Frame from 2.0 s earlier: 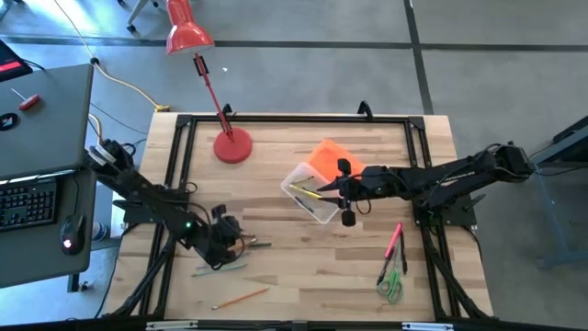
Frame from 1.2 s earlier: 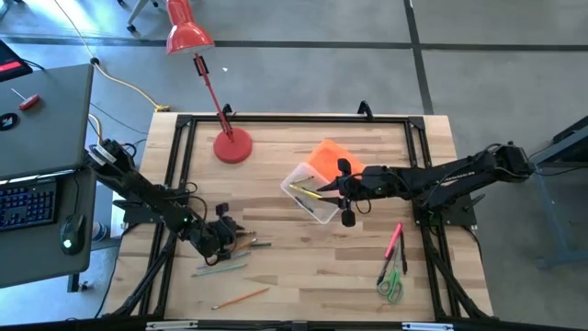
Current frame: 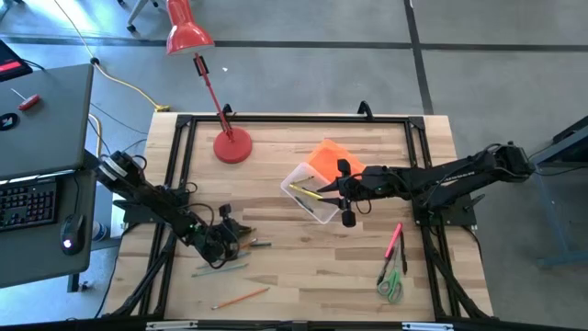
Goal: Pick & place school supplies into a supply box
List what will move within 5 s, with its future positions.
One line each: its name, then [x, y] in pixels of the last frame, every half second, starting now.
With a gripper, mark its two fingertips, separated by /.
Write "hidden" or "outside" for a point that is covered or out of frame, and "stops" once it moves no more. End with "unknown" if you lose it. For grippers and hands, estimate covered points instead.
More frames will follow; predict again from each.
short olive pen: [247, 234] hidden hidden hidden hidden [313, 182] stops
robot's left gripper: [248, 230]/[248, 231] [275, 215]/[276, 217] [302, 183]/[302, 185] [315, 183]/[315, 185] [317, 182]/[317, 188] [316, 177]/[316, 186] [316, 177]/[317, 186] [319, 175]/[320, 184] stops
robot's right gripper: [318, 199]/[317, 193] [318, 200]/[317, 193] [318, 196]/[317, 190] [318, 192]/[318, 186] [318, 193]/[319, 187] [341, 229]/[339, 223] [388, 250]/[386, 245] [395, 246]/[393, 241] [392, 243]/[389, 237] [395, 241]/[392, 233] [387, 237]/[386, 233]

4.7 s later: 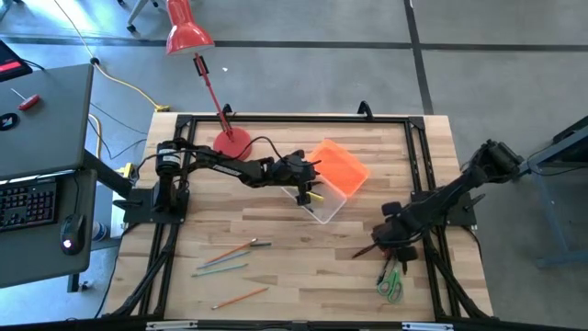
pink marker: [392, 240] hidden hidden hidden [311, 205] stops
black and red pen: [386, 266] [386, 266] [386, 266] [386, 266] [386, 266] [386, 266] [386, 266] [386, 265] [384, 264] [378, 260] [368, 256]
green scissors: [392, 278] [392, 278] [392, 278] [392, 278] [392, 278] [392, 278] [392, 278] [392, 277] [390, 276] [380, 275] [367, 274]
robot's left gripper: [319, 175]/[320, 183] [321, 173]/[322, 182] [300, 131]/[305, 140] [288, 123]/[294, 132] [283, 121]/[289, 130] stops
robot's right gripper: [392, 241]/[390, 233] [375, 236]/[375, 235] [320, 202]/[320, 201] [318, 200]/[319, 198] [328, 202]/[329, 196] [380, 226]/[382, 219] [413, 257]/[410, 251] [411, 264]/[406, 258] [401, 265]/[396, 259] [396, 264]/[391, 259] [386, 267]/[385, 266]

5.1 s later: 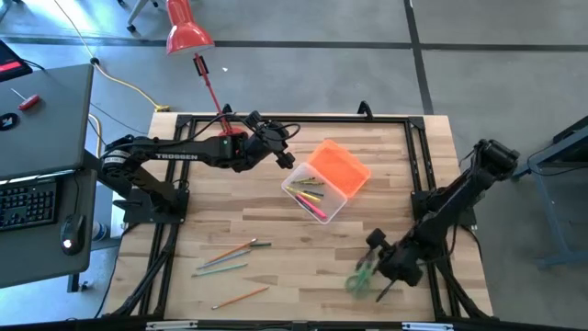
black and red pen: [367, 256] [365, 253] [365, 253] [365, 253] [365, 253] [365, 253] [365, 253] [364, 251] [354, 244] [336, 226] [323, 199]
green scissors: [364, 274] [360, 272] [360, 272] [360, 272] [360, 272] [360, 272] [360, 272] [358, 269] stops
robot's right gripper: [380, 267]/[379, 266] [328, 206]/[328, 205] [311, 181]/[311, 180] [312, 182]/[314, 180] [313, 199]/[314, 193] [345, 244]/[343, 237] [368, 256]/[365, 249] [367, 250]/[365, 246] [357, 250]/[356, 249] [330, 206]/[330, 205] [315, 193]/[315, 192]

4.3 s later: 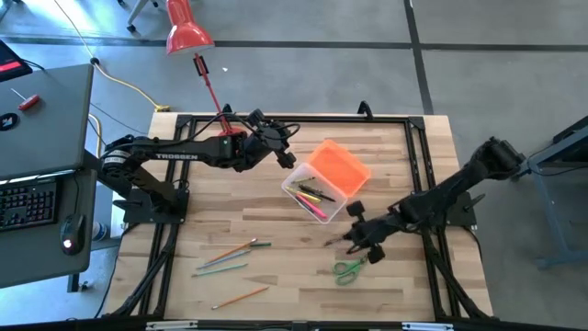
black and red pen: [342, 237] [328, 210] [317, 188] stops
green scissors: [355, 267] [355, 267] [355, 267] [355, 267] [355, 267] [354, 267] [354, 267] [354, 267] [343, 240] [318, 183] [314, 183]
robot's left gripper: [284, 123]/[290, 131] [284, 123]/[290, 132] [285, 122]/[291, 131] [287, 123]/[293, 131] [287, 123]/[293, 132] [287, 123]/[293, 132] [287, 123]/[293, 132] [288, 124]/[294, 133] [283, 119]/[290, 127] [264, 108]/[273, 114] [259, 106]/[268, 111]
robot's right gripper: [343, 238]/[343, 238] [316, 192]/[317, 190] [316, 190]/[317, 189] [315, 192]/[317, 187] [341, 241]/[339, 235] [342, 262]/[339, 256] [339, 270]/[337, 264] [337, 261]/[336, 261] [326, 232]/[326, 232] [316, 171]/[316, 171] [312, 163]/[312, 163]

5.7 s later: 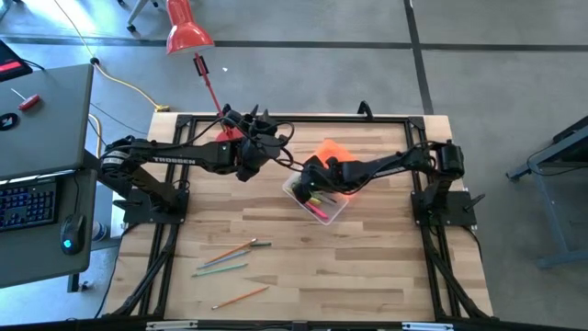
robot's left gripper: [256, 105]/[266, 110] [257, 105]/[266, 110] [241, 119]/[249, 125] [224, 163]/[230, 171] [230, 162]/[237, 171] stops
robot's right gripper: [304, 178]/[305, 177] [300, 176]/[303, 173] [317, 171]/[319, 166] [316, 181]/[318, 175] [279, 240]/[277, 235] [261, 252]/[260, 247] [264, 245]/[263, 240] [264, 246]/[263, 241] [264, 247]/[264, 242] [266, 242]/[266, 241] [305, 203]/[305, 203]

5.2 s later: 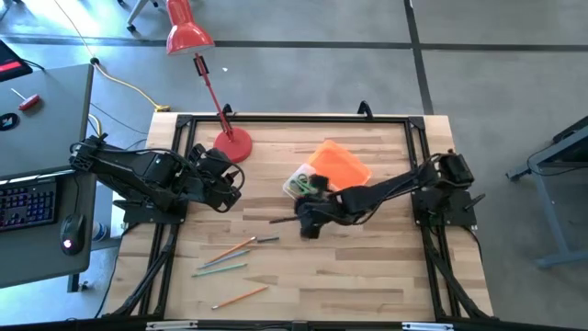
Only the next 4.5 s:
short dark green pen: [268, 240] [268, 240] [268, 240] [268, 240] [270, 239] hidden hidden hidden [303, 196] [303, 196]
robot's right gripper: [300, 204]/[300, 204] [266, 250]/[265, 245] [264, 243]/[262, 236] [266, 245]/[265, 241] [264, 243]/[264, 242] [284, 209]/[284, 208] [309, 188]/[310, 187] [288, 187]/[290, 183] [257, 250]/[255, 245] [246, 242]/[245, 238]

